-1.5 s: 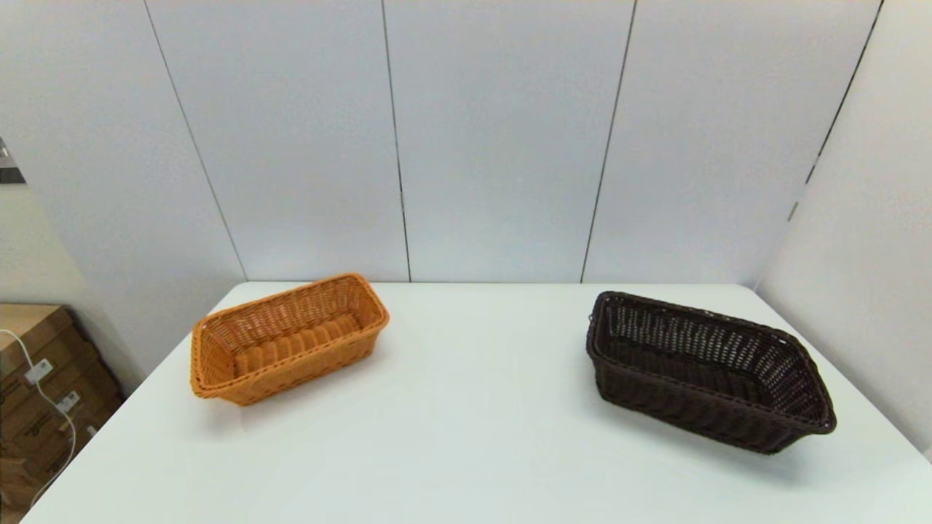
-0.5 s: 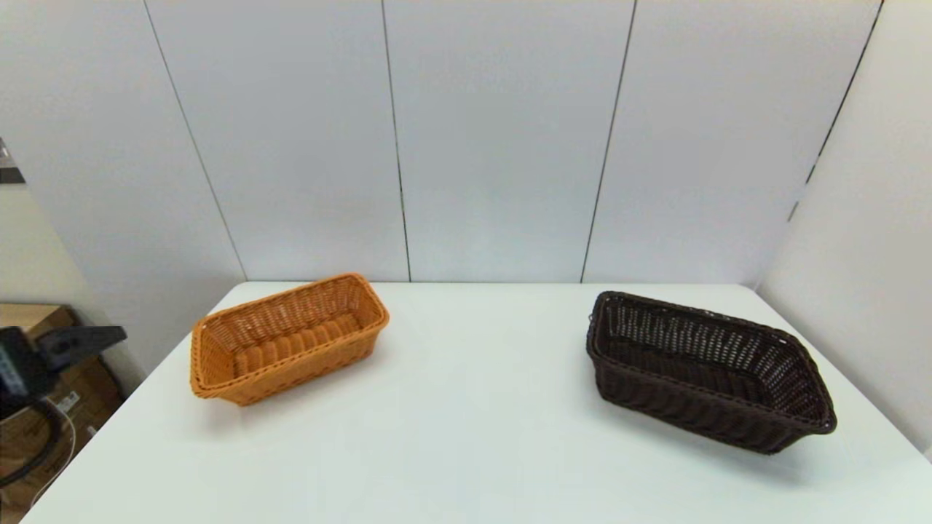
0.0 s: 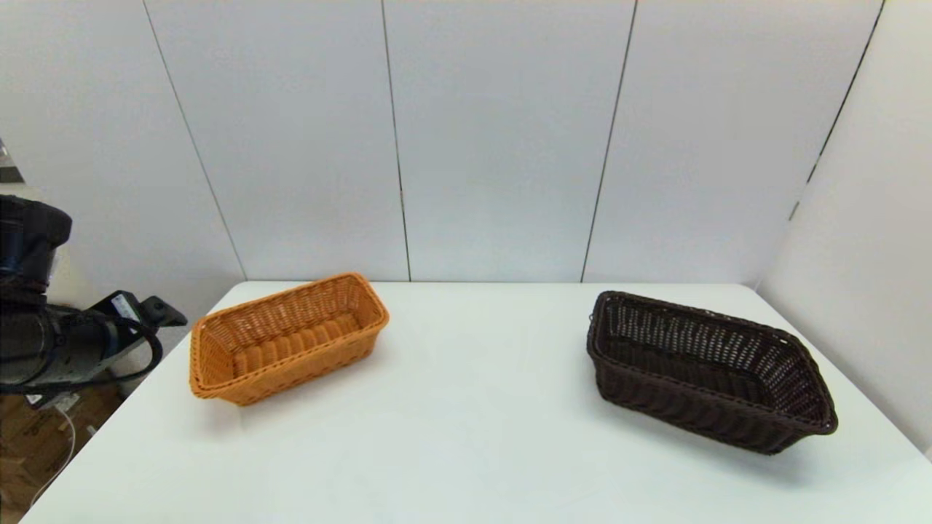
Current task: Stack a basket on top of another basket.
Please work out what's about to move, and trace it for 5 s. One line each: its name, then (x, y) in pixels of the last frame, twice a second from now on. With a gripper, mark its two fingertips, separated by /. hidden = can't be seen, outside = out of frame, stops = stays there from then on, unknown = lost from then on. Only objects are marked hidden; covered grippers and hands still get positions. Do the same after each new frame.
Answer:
orange wicker basket: (288, 339) (288, 339) (288, 339) (288, 339) (288, 339) (288, 339) (288, 339) (289, 339) (291, 337) (293, 330) (295, 313)
left gripper: (188, 320)/(184, 323) (209, 326)/(167, 354) (227, 331)/(154, 381) (228, 338)/(154, 381) (230, 344)/(158, 384) (235, 349)/(167, 387) (241, 360)/(175, 400) (244, 367)/(182, 405) (235, 371)/(201, 390) (230, 369)/(219, 374) (231, 349)/(222, 357)

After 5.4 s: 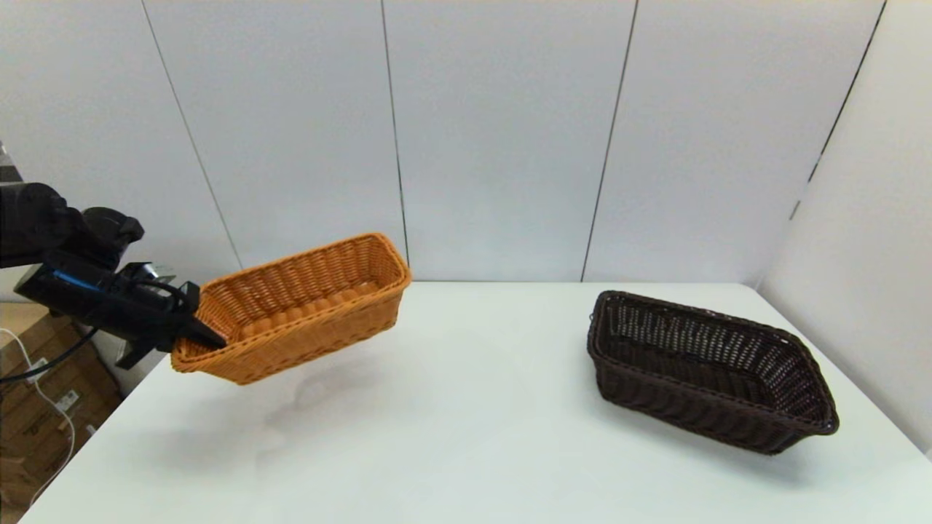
orange wicker basket: (293, 309) (304, 308) (356, 319) (431, 355) (445, 370) (459, 385) (465, 388) stops
left gripper: (226, 345)/(217, 352) (233, 344)/(222, 351) (274, 349)/(262, 356) (336, 365)/(325, 370) (357, 375)/(347, 381) (379, 385)/(370, 391) (386, 390)/(377, 396) (397, 389)/(374, 399) (382, 361)/(335, 375) (289, 336)/(226, 363) (151, 425)/(72, 486)

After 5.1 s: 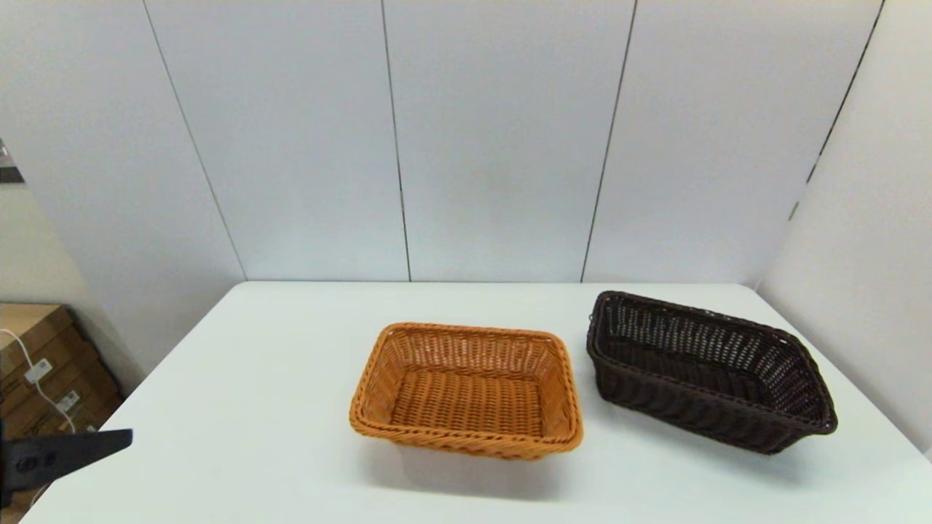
right gripper: outside outside outside outside outside outside outside (916, 325)/(917, 332) (877, 335)/(902, 342) (819, 350)/(879, 358) (774, 366)/(856, 375)

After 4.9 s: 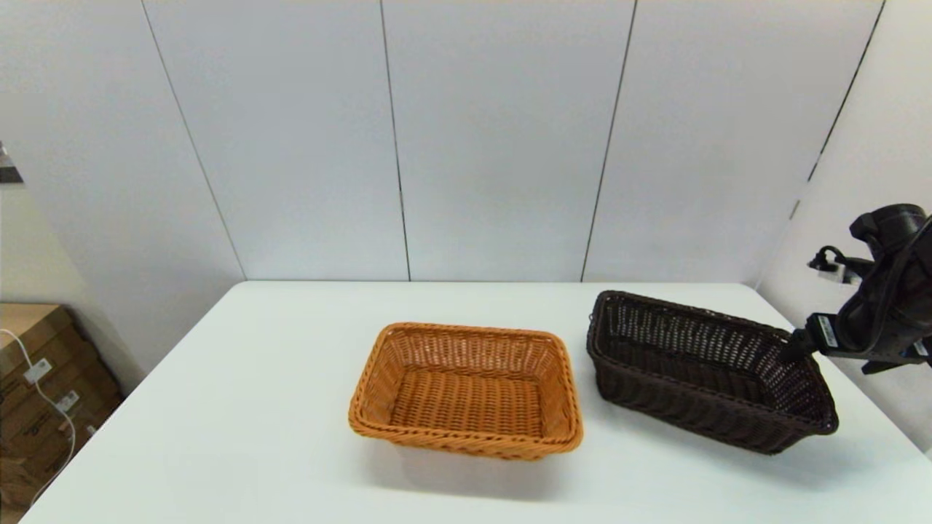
dark brown wicker basket: (709, 371) (709, 371) (709, 371) (712, 368) (729, 353) (744, 332) (713, 331) (682, 331) (624, 331) (565, 331) (527, 331)
right gripper: (776, 361)/(862, 370) (767, 381)/(839, 391) (759, 400)/(815, 412) (767, 395)/(796, 404) (791, 381)/(804, 389) (813, 361)/(825, 370) (779, 353)/(791, 362) (745, 345)/(758, 355) (690, 338)/(703, 348) (636, 336)/(648, 345) (602, 336)/(614, 345)

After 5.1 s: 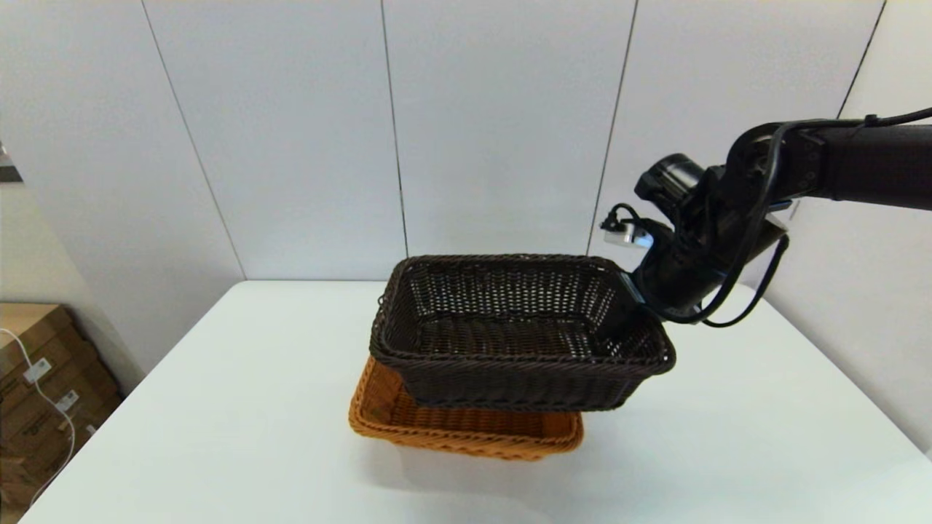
dark brown wicker basket: (520, 332) (490, 336) (476, 338) (472, 342) (472, 346) (471, 349) (473, 361) stops
right gripper: (596, 336)/(607, 345) (567, 339)/(579, 348) (551, 342)/(563, 350) (546, 345)/(557, 352) (543, 349)/(555, 357) (542, 351)/(554, 358) (537, 351)/(564, 360) (534, 340)/(571, 350) (530, 329)/(578, 340) (555, 313)/(608, 323) (645, 291)/(698, 307)

